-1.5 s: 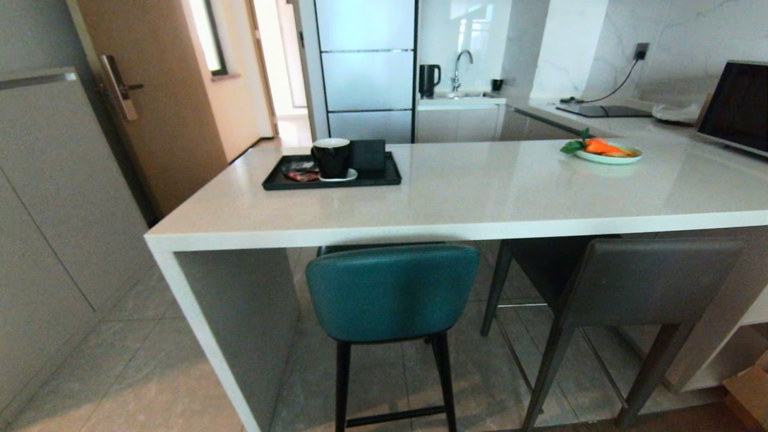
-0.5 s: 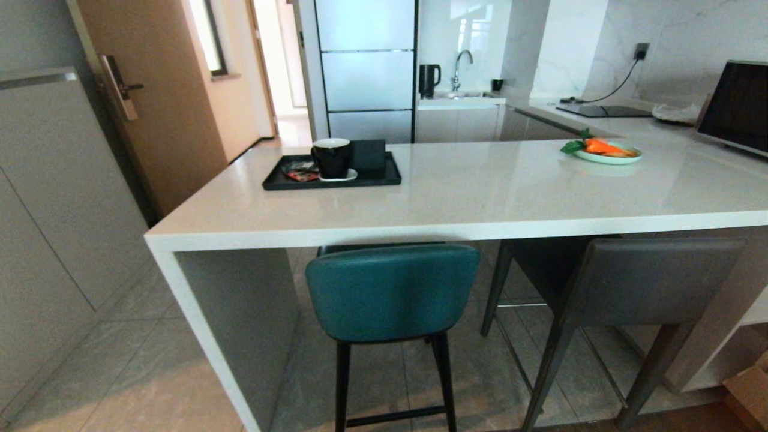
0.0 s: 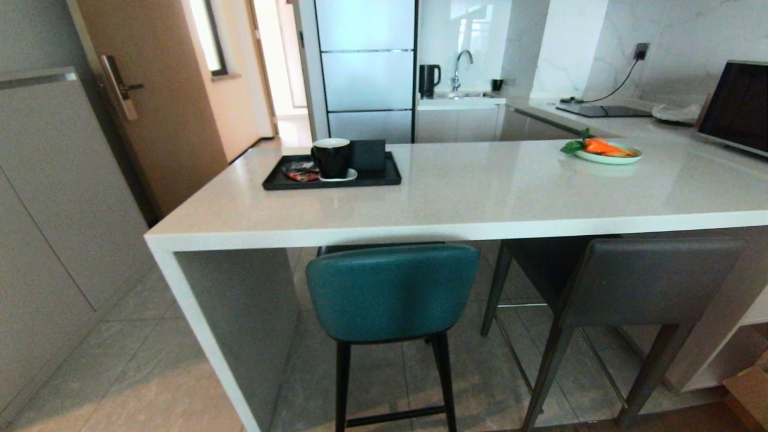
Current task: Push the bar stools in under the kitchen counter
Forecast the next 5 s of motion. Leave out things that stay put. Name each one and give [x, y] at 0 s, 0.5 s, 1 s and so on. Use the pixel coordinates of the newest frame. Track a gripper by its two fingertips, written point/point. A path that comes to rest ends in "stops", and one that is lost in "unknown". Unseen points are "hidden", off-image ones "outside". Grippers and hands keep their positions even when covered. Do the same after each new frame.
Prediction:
teal bar stool: [392, 326] [392, 323] [392, 319] [392, 314] [392, 292] [392, 270] [393, 264] [393, 266] [393, 268] [395, 282] [397, 300]

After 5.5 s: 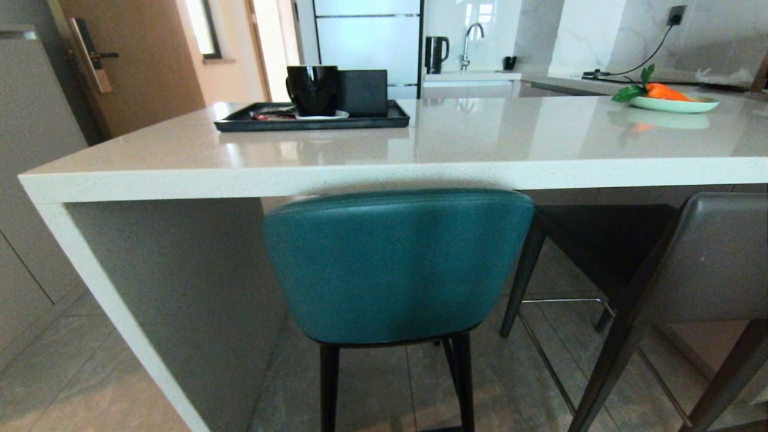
robot's left gripper: outside [3, 417]/[5, 418] [151, 327]/[153, 327] [225, 270]/[227, 270] [249, 262]/[251, 262] [267, 288]/[269, 289] [271, 279]/[272, 279] [273, 251]/[274, 251] [276, 240]/[277, 240] [293, 238]/[294, 238] [309, 236]/[310, 237]
robot's right gripper: outside outside [715, 292]/[717, 292] [659, 269]/[661, 269] [604, 262]/[606, 262] [577, 275]/[579, 275] [566, 277]/[567, 277] [551, 255]/[552, 255] [540, 226]/[541, 226] [499, 229]/[500, 229] [494, 245]/[495, 245]

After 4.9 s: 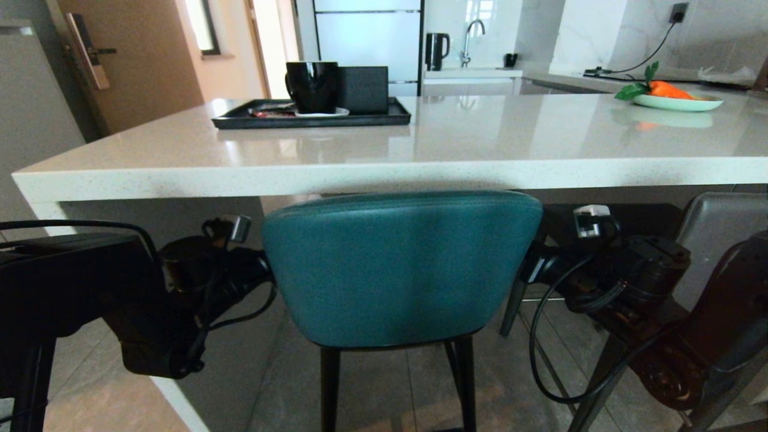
teal bar stool: [401, 302] [390, 311] [389, 313] [387, 309] [385, 303] [382, 301] [379, 304] stops
robot's left gripper: [308, 237]/[309, 237] [310, 239]/[311, 239] [304, 247]/[305, 247] [303, 252]/[304, 252] [304, 254]/[305, 254] [305, 254]/[306, 255] [295, 262]/[296, 262] [274, 272]/[275, 272] [283, 269]/[284, 269] [287, 274]/[288, 274] [290, 271]/[291, 271]
robot's right gripper: [493, 243]/[494, 243] [492, 249]/[493, 249] [497, 248]/[499, 248] [497, 246]/[499, 246] [497, 245]/[499, 245] [498, 245]/[499, 245] [514, 227]/[515, 227] [518, 201]/[519, 201] [474, 201]/[475, 200] [457, 197]/[458, 197] [456, 204]/[457, 203]

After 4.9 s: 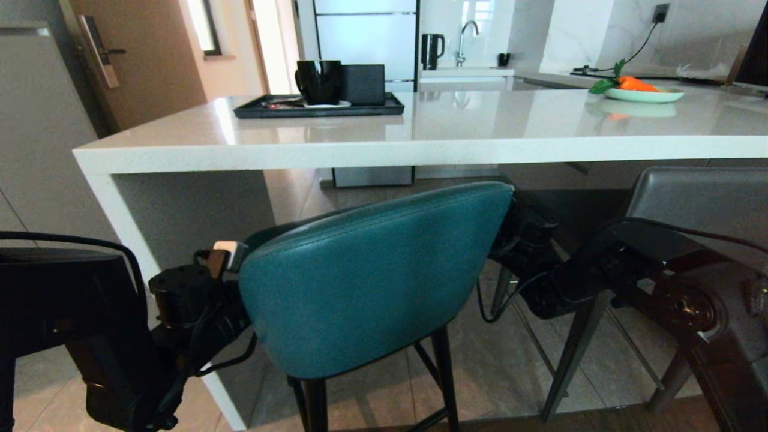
teal bar stool: [374, 307] [382, 315] [389, 323] [392, 326] [394, 328] [395, 328] [400, 326] [407, 321] [415, 316] [411, 318] [401, 324]
robot's left gripper: [289, 271]/[291, 271] [291, 269]/[293, 269] [294, 266]/[295, 267] [295, 266]/[296, 266] [294, 268]/[295, 268] [292, 269]/[293, 269] [292, 270]/[294, 271] [293, 270]/[294, 270] [302, 261]/[303, 261] [305, 256]/[306, 256] [297, 263]/[298, 263]
robot's right gripper: [452, 203]/[453, 203] [465, 201]/[466, 201] [476, 216]/[477, 215] [481, 224]/[482, 224] [487, 227]/[488, 227] [490, 232]/[491, 232] [491, 236]/[492, 235] [490, 240]/[492, 239] [497, 232]/[498, 232] [507, 230]/[509, 230] [493, 235]/[494, 234]

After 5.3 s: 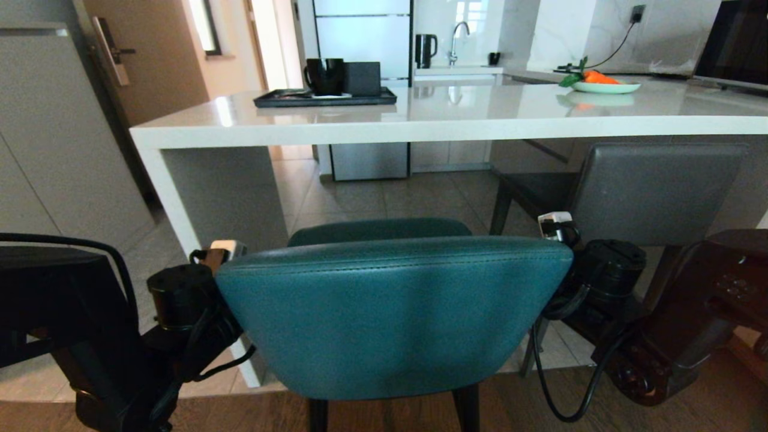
teal bar stool: [392, 329] [394, 337] [395, 346] [386, 351] [389, 346] [391, 340] [393, 331] [398, 329] [391, 330] [390, 335] [393, 341]
robot's left gripper: [291, 271]/[293, 271] [298, 265]/[299, 265] [285, 283]/[286, 283] [267, 289]/[269, 289] [281, 268]/[282, 268] [283, 270]/[284, 270] [284, 268]/[286, 268] [296, 265]/[297, 265] [282, 278]/[283, 278] [287, 251]/[289, 251] [291, 255]/[293, 255]
robot's right gripper: [478, 241]/[479, 241] [487, 262]/[488, 262] [481, 264]/[482, 264] [484, 272]/[485, 271] [489, 267]/[490, 267] [487, 263]/[488, 263] [486, 264]/[487, 264] [488, 242]/[490, 241] [481, 236]/[482, 236] [486, 257]/[487, 257] [488, 258]/[490, 257]

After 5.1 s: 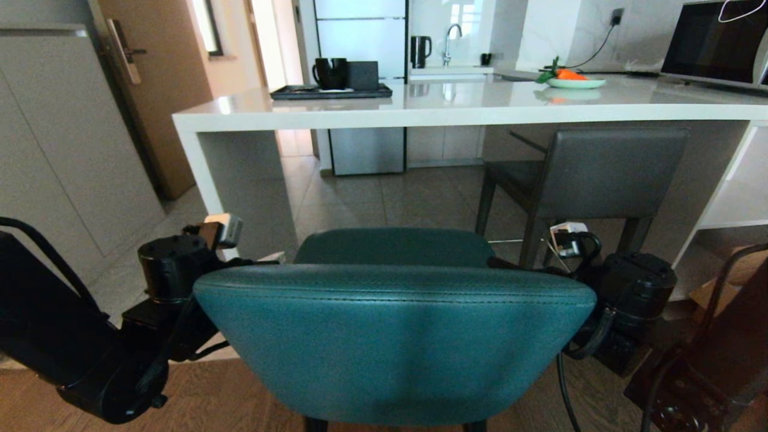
robot's left gripper: [289, 258]/[291, 258] [267, 272]/[269, 272] [277, 223]/[278, 223] [225, 228]/[226, 228] [152, 278]/[154, 277] [134, 303]/[136, 303] [10, 324]/[11, 325] outside outside outside outside
robot's right gripper: [488, 255]/[489, 255] [481, 249]/[482, 249] [503, 229]/[505, 229] [548, 218]/[550, 218] [618, 274]/[620, 274] [703, 296]/[705, 297] outside outside outside outside outside

